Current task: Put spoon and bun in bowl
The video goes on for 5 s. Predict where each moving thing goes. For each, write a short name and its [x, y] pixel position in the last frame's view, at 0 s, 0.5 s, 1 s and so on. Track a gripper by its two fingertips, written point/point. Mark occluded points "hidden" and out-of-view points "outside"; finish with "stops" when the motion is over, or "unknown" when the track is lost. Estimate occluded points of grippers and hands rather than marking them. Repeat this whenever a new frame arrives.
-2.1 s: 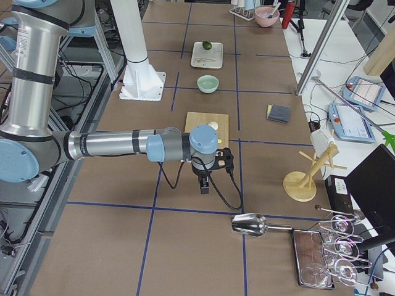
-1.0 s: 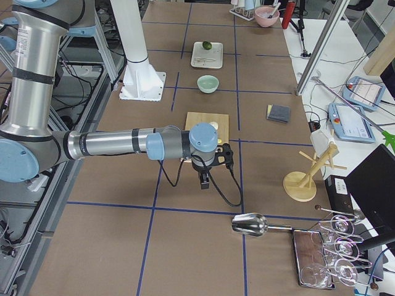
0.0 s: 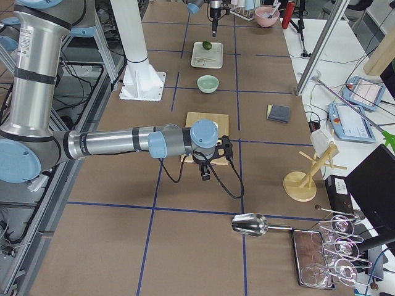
white spoon: [206, 60] [206, 60] [206, 60] [206, 60] [206, 59] [206, 68] [208, 75] [211, 80] [213, 82] stops
robot's left gripper: [215, 33]/[214, 37] [213, 48]/[212, 53] [211, 55]/[210, 61] [210, 58]/[209, 60] [210, 59]/[210, 59] [210, 67]/[210, 67] [212, 77]/[212, 77] [217, 78]/[217, 79] [219, 77]/[219, 80] [218, 67]/[217, 70] [219, 54]/[217, 57]
robot's right gripper: [199, 155]/[204, 175] [199, 156]/[203, 176] [199, 157]/[203, 177] [199, 156]/[203, 176] [199, 156]/[203, 176] [199, 155]/[203, 175] [199, 156]/[203, 176] [199, 156]/[203, 176] [199, 156]/[203, 175] [203, 144]/[206, 163] [209, 127]/[210, 142]

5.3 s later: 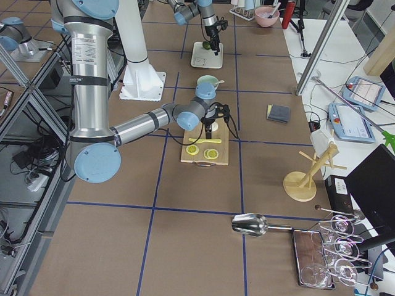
white bun: [213, 126] [213, 126] [213, 126] [213, 125] [213, 125] [212, 115] [210, 98] [208, 80] [208, 77] [208, 80] [208, 81]
robot's left gripper: [219, 52]/[217, 55] [218, 52]/[217, 55] [218, 52]/[217, 55] [218, 52]/[217, 55] [218, 52]/[217, 56] [219, 51]/[217, 55] [223, 41]/[220, 45] [226, 35]/[223, 39] stops
robot's right gripper: [208, 124]/[209, 138] [208, 120]/[208, 133] [209, 121]/[209, 133] [212, 122]/[212, 132] [213, 124]/[213, 131] [213, 120]/[213, 124] [213, 94]/[212, 99] [208, 75]/[206, 80] [208, 74]/[206, 80] [209, 73]/[205, 84] [214, 80]/[209, 92]

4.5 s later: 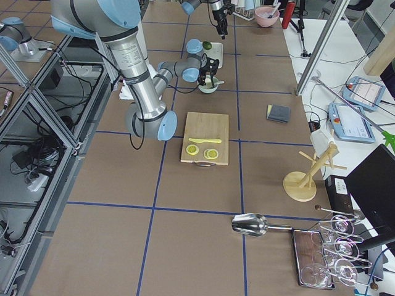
robot's left gripper: [226, 35]/[224, 39] [225, 33]/[223, 37] [230, 20]/[226, 24] [236, 2]/[231, 6] outside outside/[218, 1] outside/[215, 1] outside/[215, 1] outside/[220, 0] stops
robot's right gripper: [209, 73]/[205, 84] [213, 78]/[209, 91] [218, 110]/[216, 124] [213, 147]/[214, 164] [203, 169]/[207, 188] [195, 180]/[201, 201] stops

